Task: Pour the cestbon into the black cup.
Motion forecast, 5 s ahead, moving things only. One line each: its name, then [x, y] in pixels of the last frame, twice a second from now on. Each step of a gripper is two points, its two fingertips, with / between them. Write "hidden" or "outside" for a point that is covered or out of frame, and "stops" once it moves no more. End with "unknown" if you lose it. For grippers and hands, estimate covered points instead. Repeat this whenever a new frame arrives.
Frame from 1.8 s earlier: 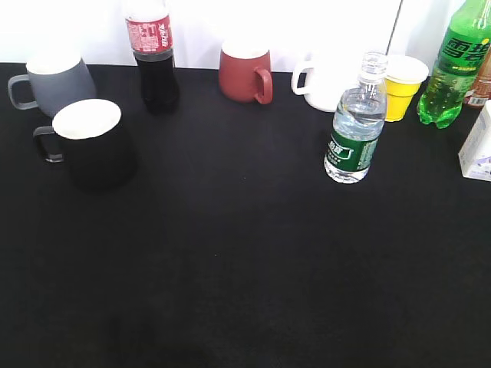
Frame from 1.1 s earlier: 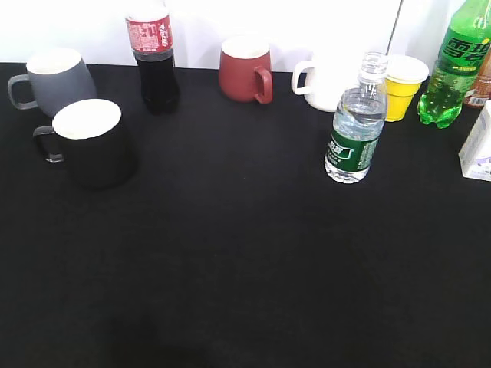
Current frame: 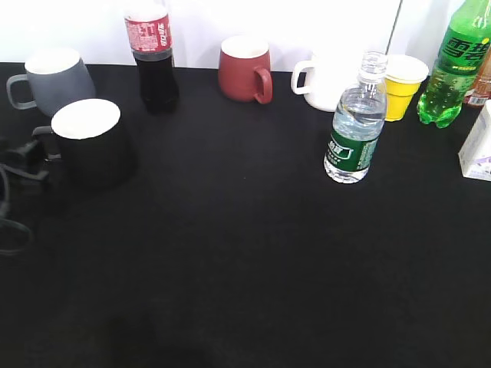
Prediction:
black mug with white interior: [91, 143] [89, 142] [93, 113] [107, 107] [132, 130] [132, 130] [132, 130] [151, 141] [182, 159] [286, 141] [308, 147]
clear Cestbon water bottle with green label: [356, 122] [356, 122] [356, 122] [356, 122] [356, 122] [356, 122] [356, 122] [358, 106] [361, 78] [373, 46] [378, 45]
robot's left gripper: [5, 147]/[35, 148] [22, 136]/[47, 137] [57, 108]/[61, 109] [92, 80]/[96, 81] [102, 93]/[106, 94] [103, 93]/[106, 94] [103, 93]/[106, 94] [108, 104]/[111, 105] [120, 109]/[123, 111] [272, 97]/[275, 99] [279, 101]/[283, 103]
robot's right gripper: outside outside outside outside outside outside [379, 159]/[422, 147] [329, 131]/[367, 121] [324, 121]/[353, 113] [343, 60]/[372, 18] [346, 58]/[362, 5]

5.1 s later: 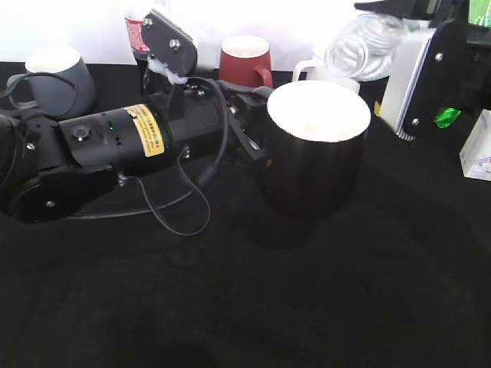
black mug with white interior: [309, 149] [309, 150] [311, 149] [314, 158] [295, 125] [139, 107] [136, 123] [130, 138] stops
clear Cestbon water bottle with green label: [379, 46] [384, 37] [386, 28] [387, 19] [385, 11] [378, 12] [377, 12] [377, 12] [392, 55] [371, 110] [377, 113]
robot's left gripper: [280, 101]/[283, 103] [280, 102]/[283, 104] [282, 100]/[285, 102] [286, 106]/[289, 108] [267, 80]/[271, 81] [103, 80]/[106, 80] [112, 112]/[114, 112] [72, 159]/[87, 161] [44, 109]/[73, 118] [35, 103]/[65, 114] [41, 179]/[68, 180]
robot's right gripper: [348, 56]/[363, 3] [358, 43]/outside [359, 21]/outside [364, 8]/outside [348, 10]/outside outside outside outside [373, 25]/[411, 16] [339, 135]/[379, 126] [443, 160]/outside

